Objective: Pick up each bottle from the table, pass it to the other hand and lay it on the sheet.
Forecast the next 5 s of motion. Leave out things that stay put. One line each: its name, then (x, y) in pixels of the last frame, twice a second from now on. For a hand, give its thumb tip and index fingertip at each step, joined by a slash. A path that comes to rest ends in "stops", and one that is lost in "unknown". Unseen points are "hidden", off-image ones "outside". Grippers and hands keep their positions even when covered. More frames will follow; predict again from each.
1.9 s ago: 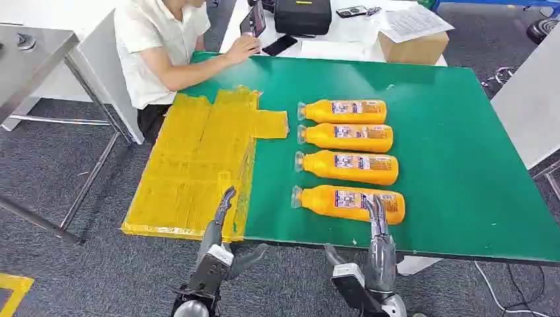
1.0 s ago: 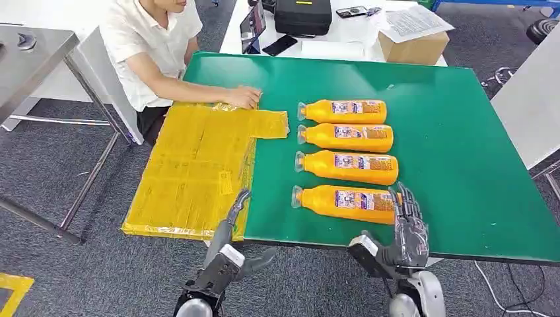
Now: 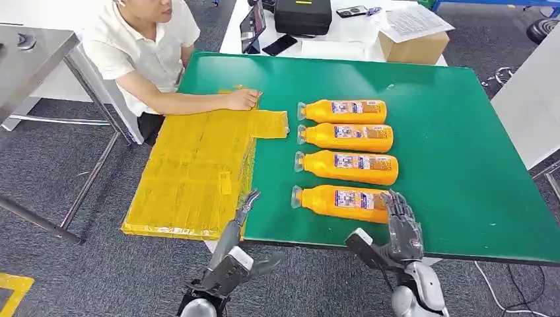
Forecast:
orange detergent bottle: (350, 203) (348, 202) (346, 201) (350, 195) (354, 190) (327, 192) (312, 187) (293, 193) (268, 204) (256, 206) (251, 197)
left robot hand: (283, 256)/(259, 191) (286, 253)/(261, 187) (288, 250)/(263, 184) (289, 248)/(263, 182) (290, 246)/(264, 180) (286, 244)/(264, 189) (282, 241)/(262, 195) (279, 231)/(257, 188) (280, 223)/(257, 180) (281, 219)/(259, 176) (276, 214)/(253, 178)
right robot hand: (361, 233)/(383, 194) (354, 227)/(373, 184) (347, 221)/(362, 174) (350, 213)/(365, 176) (352, 207)/(369, 177) (334, 217)/(344, 182) (318, 217)/(330, 183) (300, 225)/(311, 190) (281, 238)/(286, 197) (271, 243)/(273, 195) (260, 244)/(264, 183)

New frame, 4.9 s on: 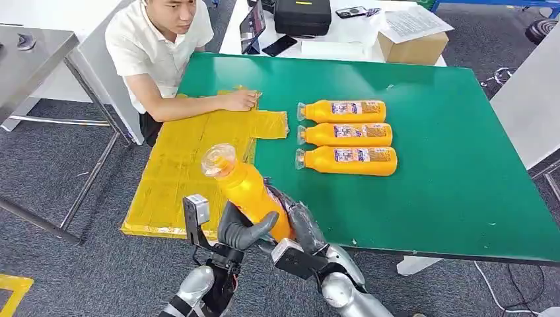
orange detergent bottle: (252, 197) (247, 197) (234, 186) (222, 174) (218, 176) (223, 176) (229, 176) (234, 180) (234, 180) (234, 180) (223, 99)
orange detergent bottle: (348, 160) (348, 160) (348, 160) (348, 160) (348, 160) (348, 160) (348, 160) (351, 166) (361, 191) (359, 198) (359, 198)
left robot hand: (277, 215)/(254, 178) (272, 213)/(248, 178) (258, 201)/(229, 170) (243, 189)/(209, 163) (234, 191)/(215, 161) (230, 199)/(230, 158) (251, 200)/(253, 150) (284, 201)/(271, 142) (283, 211)/(245, 143) (277, 215)/(237, 154) (285, 219)/(246, 155)
right robot hand: (261, 243)/(265, 183) (256, 244)/(262, 182) (277, 240)/(299, 172) (297, 236)/(337, 162) (311, 233)/(352, 156) (310, 232)/(344, 154) (311, 237)/(344, 160) (318, 241)/(352, 171) (338, 232)/(371, 182) (383, 229)/(407, 187) (370, 231)/(387, 187)
person's right hand: (251, 91)/(258, 95) (251, 91)/(258, 95) (252, 91)/(259, 94) (253, 90)/(260, 94) (253, 90)/(260, 94) (253, 90)/(260, 94) (267, 100)/(275, 104) (295, 124)/(302, 133) (324, 170)/(320, 188) (256, 154)/(263, 184) (238, 91)/(236, 102)

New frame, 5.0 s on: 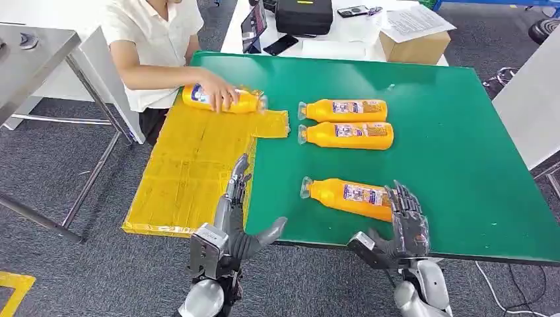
orange detergent bottle: (359, 198) (361, 198) (359, 195) (360, 194) (362, 199) (356, 202) (338, 180) (301, 168) (257, 189) (237, 193) (212, 176)
left robot hand: (285, 219)/(246, 155) (295, 226)/(258, 158) (297, 228)/(261, 160) (296, 236)/(265, 167) (294, 242)/(263, 173) (290, 239)/(259, 173) (284, 239)/(258, 186) (281, 233)/(256, 190) (277, 215)/(250, 174) (269, 204)/(244, 168) (246, 185)/(211, 161)
right robot hand: (370, 231)/(387, 187) (359, 222)/(370, 180) (356, 218)/(369, 172) (357, 216)/(370, 172) (365, 221)/(378, 185) (366, 224)/(374, 191) (346, 206)/(356, 171) (310, 198)/(322, 159) (276, 220)/(280, 176) (261, 232)/(256, 174) (270, 248)/(280, 182)
person's right hand: (238, 91)/(236, 102) (168, 2)/(176, 0) outside (224, 36)/(232, 38) (235, 46)/(242, 49) (239, 54)/(247, 58) stops

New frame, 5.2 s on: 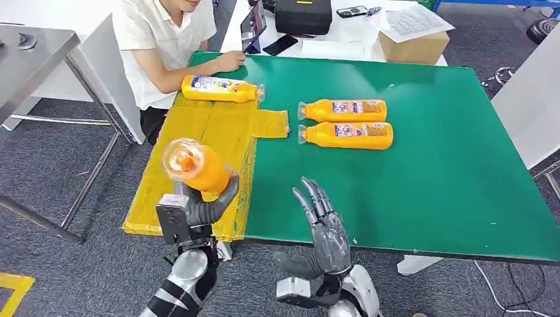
orange detergent bottle: (200, 168) (229, 197) (226, 197) (232, 187) (235, 186) (235, 187) (235, 187) (225, 181) (225, 150) (225, 119) (226, 107)
orange detergent bottle: (347, 136) (347, 136) (347, 136) (347, 136) (349, 138) (353, 144) (361, 193) (360, 192) (359, 191) (359, 190) (362, 187)
left robot hand: (235, 176)/(196, 158) (235, 215)/(229, 177) (238, 213)/(230, 166) (240, 207)/(236, 166) (254, 208)/(244, 162) (279, 211)/(250, 151) (305, 234)/(276, 161) (310, 242)/(278, 163) (314, 244)/(284, 163) (319, 246)/(289, 163) (321, 247)/(292, 164)
right robot hand: (276, 256)/(294, 188) (402, 215)/(447, 166) (404, 208)/(446, 162) (389, 201)/(435, 158) (377, 198)/(435, 161) (378, 201)/(440, 169) (376, 210)/(404, 166) (400, 222)/(412, 178) (385, 217)/(396, 173) (370, 212)/(381, 168) (369, 208)/(381, 168)
person's right hand: (238, 53)/(246, 57) (239, 53)/(247, 57) (239, 53)/(247, 58) (241, 54)/(248, 60) (268, 78)/(269, 87) (328, 133)/(319, 148) (332, 182)/(318, 194) (264, 166)/(258, 182) (250, 154)/(249, 166) (235, 142)/(241, 150) (230, 138)/(238, 144)

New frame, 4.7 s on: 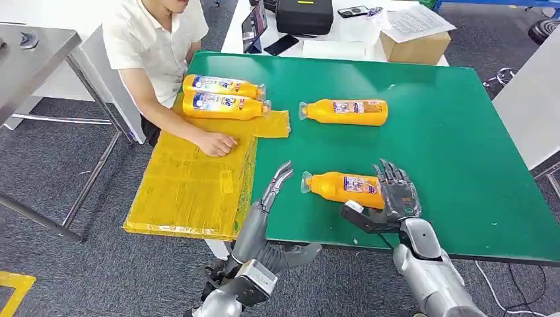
orange detergent bottle: (359, 190) (364, 186) (370, 181) (341, 188) (303, 190) (292, 203) (290, 203) (288, 204) (286, 201) (285, 198) (267, 194)
left robot hand: (320, 247)/(291, 163) (321, 247)/(293, 164) (322, 247)/(295, 166) (286, 227)/(258, 177) (284, 220)/(259, 175) (296, 220)/(268, 165) (298, 213)/(272, 159) (307, 211)/(279, 162) (309, 208)/(286, 167) (308, 204)/(293, 172) (290, 204)/(281, 172)
right robot hand: (364, 210)/(374, 166) (372, 206)/(385, 170) (381, 201)/(395, 174) (354, 220)/(361, 182) (313, 228)/(325, 186) (290, 243)/(312, 207) (287, 243)/(310, 208) (290, 244)/(310, 209) (291, 242)/(309, 206) (291, 240)/(307, 201) (302, 226)/(330, 184)
person's right hand: (229, 137)/(237, 144) (231, 138)/(239, 144) (233, 139)/(241, 145) (209, 32)/(216, 35) (209, 4)/(217, 7) (284, 78)/(289, 90) (313, 104)/(309, 115) stops

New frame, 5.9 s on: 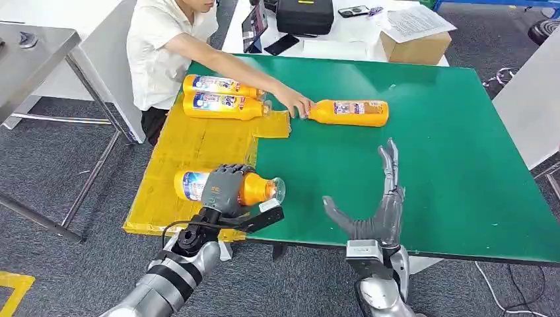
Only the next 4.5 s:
orange detergent bottle: (227, 187) (212, 179) (213, 183) (218, 190) (218, 191) (217, 191) (208, 150) (210, 124) stops
orange detergent bottle: (346, 113) (346, 113) (346, 113) (346, 117) (353, 171) (354, 192) (354, 194) (354, 194) (353, 192) (350, 188)
left robot hand: (249, 206)/(251, 168) (237, 193)/(237, 156) (244, 199)/(247, 157) (255, 207)/(258, 159) (259, 176)/(230, 132) (266, 187)/(235, 136) (281, 202)/(255, 151) (305, 226)/(285, 174) (311, 229)/(291, 174) (315, 229)/(295, 172)
right robot hand: (326, 198)/(382, 147) (326, 195)/(385, 144) (330, 192)/(388, 143) (334, 190)/(392, 143) (336, 198)/(393, 155) (334, 214)/(374, 168) (351, 219)/(379, 174) (379, 222)/(393, 177) (376, 213)/(390, 168) (366, 206)/(381, 162)
person's right hand: (313, 104)/(308, 116) (314, 105)/(308, 116) (315, 106)/(308, 116) (315, 111)/(309, 121) (312, 165)/(305, 179) (288, 173)/(283, 197) (245, 143)/(240, 160) (226, 140)/(226, 158) (190, 171)/(190, 190) (184, 170)/(185, 189)

